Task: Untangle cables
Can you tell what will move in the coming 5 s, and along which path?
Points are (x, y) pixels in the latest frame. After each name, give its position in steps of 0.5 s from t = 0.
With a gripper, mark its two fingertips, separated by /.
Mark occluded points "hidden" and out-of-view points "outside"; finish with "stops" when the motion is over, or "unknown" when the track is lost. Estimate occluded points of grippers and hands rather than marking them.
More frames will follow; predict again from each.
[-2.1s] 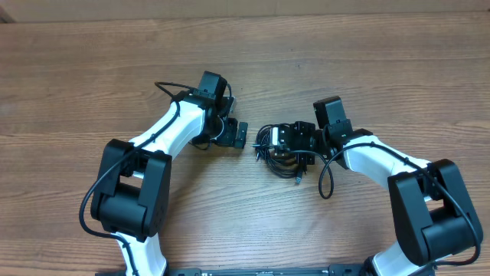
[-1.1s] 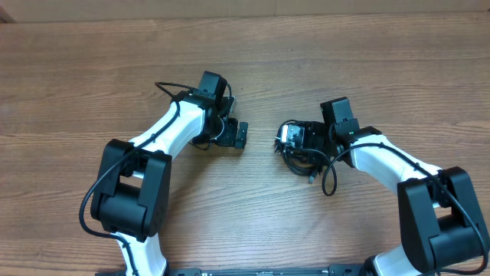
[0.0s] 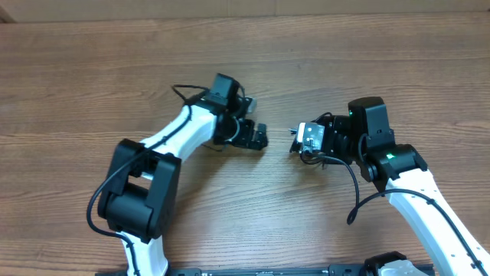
coiled black cable bundle: (318, 141) (313, 140) (309, 133) (309, 131) (305, 133) (305, 135) (307, 138) (310, 141) (319, 142) stops
robot's left gripper: (239, 139)/(268, 144) (263, 113)/(290, 123) (263, 87)/(287, 100) (272, 84)/(292, 101) (277, 82)/(296, 102) (281, 86)/(300, 107) (271, 87)/(295, 105) (266, 91)/(291, 107) (265, 110)/(289, 124) (257, 129)/(282, 142) (253, 130)/(279, 143)
robot's right gripper: (317, 132)/(317, 132) (320, 122)/(320, 122) (322, 117)/(322, 117) (321, 116)/(321, 116) (317, 117)/(317, 117) (314, 117)/(314, 117) (310, 119)/(310, 119) (309, 120)/(309, 120) (316, 123)/(336, 112) (316, 132)/(346, 119) (311, 133)/(331, 124)

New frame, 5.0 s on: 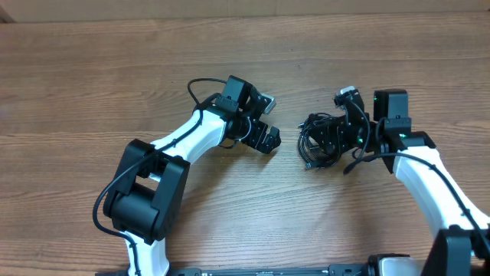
coiled black cable bundle: (320, 140) (320, 140) (320, 140) (320, 140) (320, 140) (321, 140) (321, 140) (318, 136) (315, 124) (312, 116) (311, 118)
robot's right gripper: (311, 133)/(331, 124) (312, 137)/(330, 130) (314, 139)/(325, 135) (319, 137)/(329, 132) (324, 138)/(327, 137) (318, 139)/(332, 130) (317, 140)/(326, 134) (322, 139)/(322, 139) (325, 111)/(325, 111) (316, 103)/(316, 103) (314, 105)/(314, 105)

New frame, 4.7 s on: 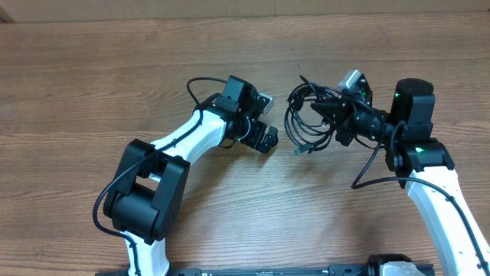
coiled black cable bundle: (310, 117) (312, 120) (306, 125) (302, 130) (301, 136) (302, 141) (304, 137) (318, 140) (299, 145) (292, 154) (293, 154)
robot's left gripper: (250, 129)/(277, 142) (248, 121)/(271, 132) (257, 84)/(275, 107) (268, 71)/(283, 100) (283, 66)/(295, 100) (267, 64)/(290, 90) (248, 72)/(276, 90) (248, 98)/(274, 114) (252, 105)/(277, 120) (251, 108)/(276, 123) (251, 109)/(276, 124)
robot's right gripper: (315, 104)/(315, 104) (315, 105)/(315, 105) (310, 110)/(310, 110) (305, 116)/(305, 116) (304, 119)/(304, 119) (302, 125)/(302, 125) (304, 122)/(304, 122) (317, 123)/(317, 123) (298, 131)/(299, 130) (303, 136)/(320, 124) (315, 147)/(337, 138)

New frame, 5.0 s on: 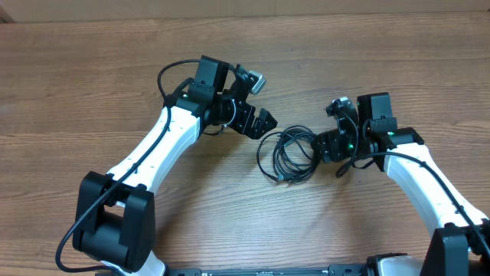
robot's right gripper: (315, 147)/(337, 138) (316, 144)/(337, 136) (316, 149)/(334, 142) (316, 147)/(331, 142) (317, 146)/(328, 142) (316, 145)/(326, 141) (322, 140)/(332, 137) (325, 144)/(337, 140) (323, 146)/(335, 142) (325, 143)/(332, 141) (325, 146)/(330, 144)

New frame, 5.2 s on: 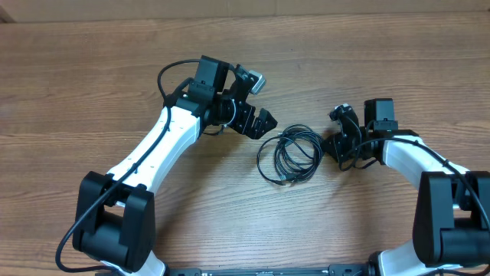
coiled black cable bundle: (296, 154) (296, 154) (296, 155) (299, 151) (317, 143) stops
robot's right gripper: (324, 146)/(329, 144) (323, 146)/(325, 145) (323, 148)/(324, 148) (329, 133)/(329, 133) (341, 103)/(341, 103) (346, 107)/(349, 105) (328, 132)/(357, 122) (332, 127)/(364, 116) (346, 129)/(370, 114) (344, 131)/(362, 118) (347, 131)/(365, 118)

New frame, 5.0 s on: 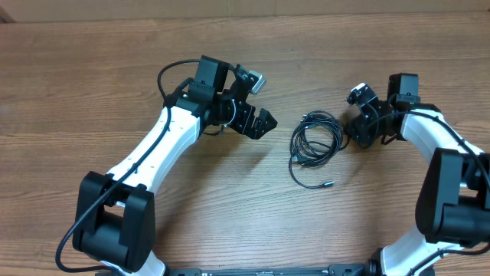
coiled black cable bundle: (316, 143) (316, 143) (309, 143) (303, 145) stops
robot's right gripper: (347, 131)/(365, 118) (347, 133)/(364, 120) (339, 137)/(361, 120) (328, 139)/(349, 122) (333, 134)/(342, 127) (333, 136)/(344, 128) (333, 139)/(345, 130) (335, 138)/(347, 129) (335, 136)/(343, 131) (336, 138)/(343, 133) (335, 135)/(336, 133)

